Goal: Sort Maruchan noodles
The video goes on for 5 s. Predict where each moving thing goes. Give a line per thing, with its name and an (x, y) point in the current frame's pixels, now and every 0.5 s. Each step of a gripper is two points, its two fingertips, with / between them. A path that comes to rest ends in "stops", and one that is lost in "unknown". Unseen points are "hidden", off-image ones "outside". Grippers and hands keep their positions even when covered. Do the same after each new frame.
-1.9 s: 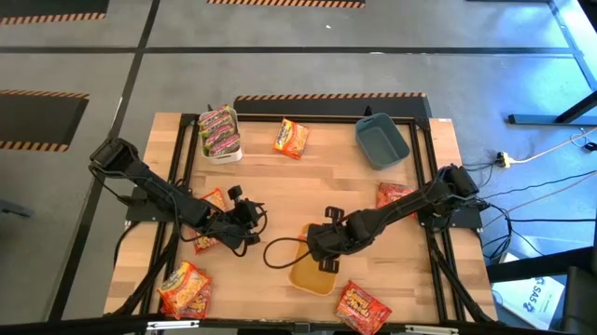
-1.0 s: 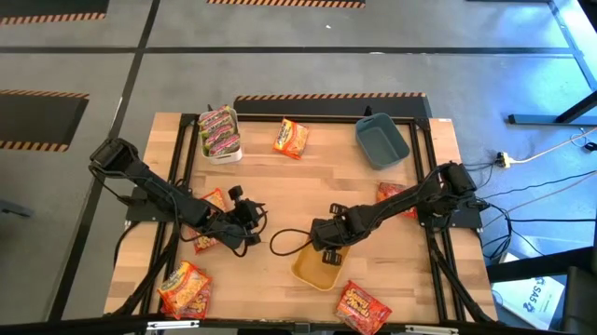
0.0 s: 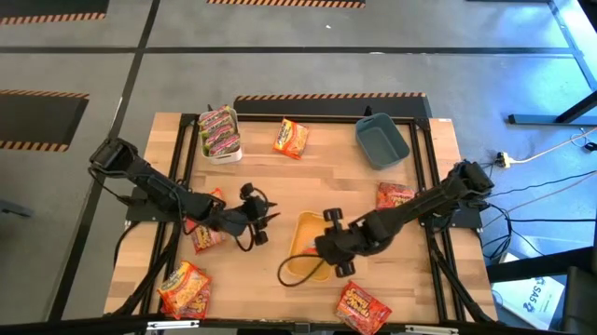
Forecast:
yellow plastic bin: (312, 246) (312, 246) (311, 246) (313, 245) (318, 242) (323, 239) stops
orange Maruchan noodle packet: (322, 245) (324, 243) (327, 241) (327, 238) (324, 232) (321, 227) (319, 224) (318, 224) (317, 222) (316, 218) (317, 215)
robot's left gripper: (278, 205)/(280, 213) (307, 204)/(308, 216) (311, 208)/(311, 217) (310, 214)/(310, 214) (307, 212)/(307, 213) (306, 214)/(306, 215) (306, 215)/(306, 215) (306, 215)/(306, 216) (306, 202)/(307, 211) (291, 203)/(292, 211) (285, 205)/(286, 213)
robot's right gripper: (324, 246)/(323, 241) (336, 242)/(336, 237) (339, 239)/(339, 234) (326, 237)/(327, 232) (317, 240)/(317, 235) (324, 226)/(324, 222) (322, 228)/(322, 224) (320, 226)/(320, 215) (320, 224)/(320, 210) (320, 221)/(320, 208) (333, 226)/(332, 211)

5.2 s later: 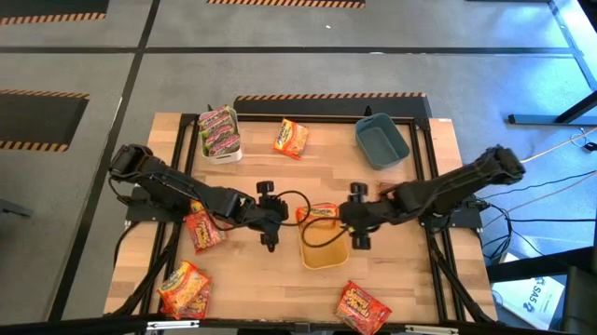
robot's left gripper: (284, 207)/(285, 215) (282, 220)/(283, 228) (287, 217)/(289, 228) (286, 202)/(290, 216) (282, 184)/(287, 196) (281, 155)/(284, 168) (276, 115)/(284, 122) (279, 127)/(287, 130) (286, 136)/(291, 139) (294, 138)/(294, 138) (298, 138)/(298, 138)
robot's right gripper: (343, 226)/(343, 211) (368, 224)/(371, 211) (366, 221)/(370, 209) (364, 219)/(368, 207) (356, 211)/(360, 197) (351, 182)/(356, 170) (344, 160)/(349, 147) (345, 154)/(349, 142) (341, 161)/(345, 149) stops

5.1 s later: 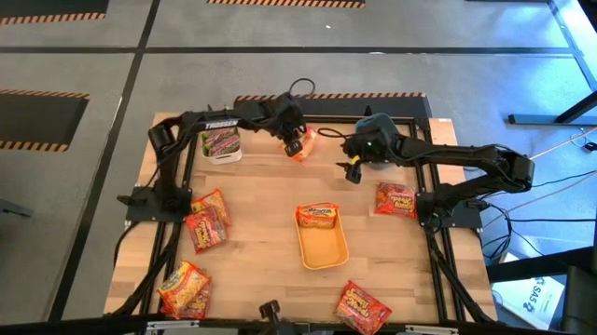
orange Maruchan noodle packet: (299, 143) (310, 148) (313, 152) (317, 155) (323, 157) (325, 155) (327, 159) (330, 173) (333, 190) (334, 198) (334, 199)
robot's left gripper: (299, 138)/(299, 138) (307, 147)/(307, 147) (314, 158)/(314, 158) (314, 157)/(314, 157) (318, 160)/(318, 160) (318, 156)/(318, 159) (312, 146)/(314, 159) (302, 163)/(305, 177) (309, 173)/(311, 187) (314, 179)/(316, 193) (322, 190)/(321, 205)
robot's right gripper: (336, 163)/(341, 147) (320, 157)/(323, 141) (319, 163)/(321, 148) (326, 161)/(327, 145) (322, 170)/(322, 154) (321, 165)/(321, 160) (326, 163)/(326, 160) (332, 180)/(332, 177) (335, 199)/(335, 195) (336, 205)/(335, 201) (334, 206)/(334, 202)

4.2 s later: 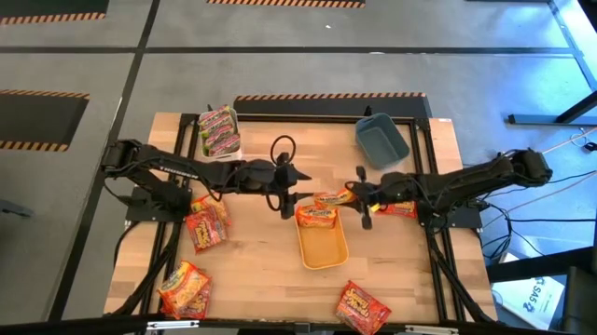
orange Maruchan noodle packet: (335, 197) (334, 198) (333, 199) (333, 200) (332, 202) (326, 210) (321, 218) (322, 220) (319, 224) stops
robot's left gripper: (312, 179)/(313, 193) (315, 180)/(316, 194) (326, 193)/(325, 208) (328, 197)/(328, 210) (329, 203)/(329, 206) (319, 222)/(318, 225) (317, 224)/(316, 226) (319, 224)/(319, 227) (315, 221)/(315, 228) (312, 216)/(311, 227) (300, 212)/(299, 223)
robot's right gripper: (335, 203)/(335, 199) (335, 206)/(335, 202) (333, 207)/(333, 203) (332, 210)/(331, 205) (332, 214)/(331, 203) (351, 216)/(348, 200) stops

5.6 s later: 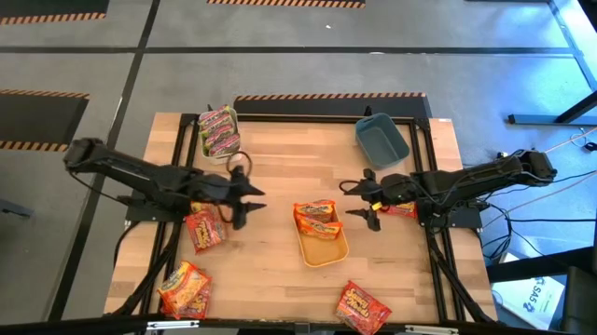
orange Maruchan noodle packet: (211, 209) (211, 209) (211, 209) (211, 209) (211, 209) (211, 209) (211, 210) (212, 209) (219, 207) (237, 205) (249, 205)
robot's left gripper: (265, 195)/(266, 205) (250, 195)/(252, 205) (249, 197)/(251, 206) (237, 205)/(241, 213) (215, 198)/(221, 206) (208, 203)/(215, 210) (225, 226)/(230, 233) (203, 202)/(209, 210) (220, 207)/(225, 214) (248, 203)/(251, 211) (267, 202)/(268, 211)
robot's right gripper: (346, 211)/(345, 196) (367, 188)/(374, 175) (376, 196)/(383, 187) (359, 196)/(361, 188) (358, 197)/(361, 190) (358, 197)/(361, 189) (358, 197)/(361, 189) (358, 197)/(361, 189) (358, 196)/(360, 188) (354, 195)/(357, 188) (341, 192)/(343, 184)

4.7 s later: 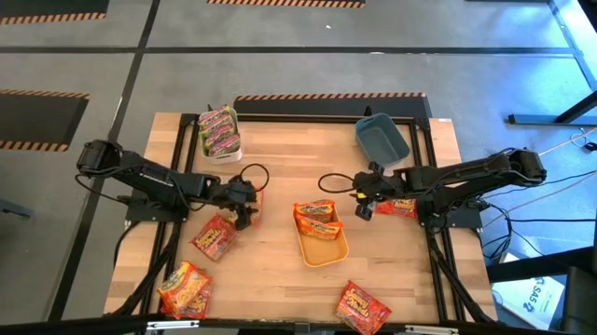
orange Maruchan noodle packet: (245, 205) (251, 205) (251, 205) (251, 205) (252, 205) (254, 204) (257, 202) (265, 202) (276, 205) (296, 221) (316, 234)
robot's left gripper: (257, 202)/(259, 211) (272, 197)/(274, 206) (249, 195)/(254, 205) (226, 196)/(235, 203) (239, 204)/(245, 209) (242, 200)/(247, 204) (248, 195)/(248, 195) (261, 197)/(261, 197) (267, 199)/(268, 199) (290, 218)/(290, 218) (317, 235)/(317, 235)
robot's right gripper: (350, 194)/(352, 187) (334, 194)/(336, 186) (315, 205)/(317, 185) (291, 209)/(292, 188) (281, 210)/(281, 189) (281, 210)/(281, 189) (284, 210)/(283, 189) (306, 206)/(305, 184) (338, 205)/(338, 185) (344, 207)/(345, 187) (345, 207)/(346, 187)

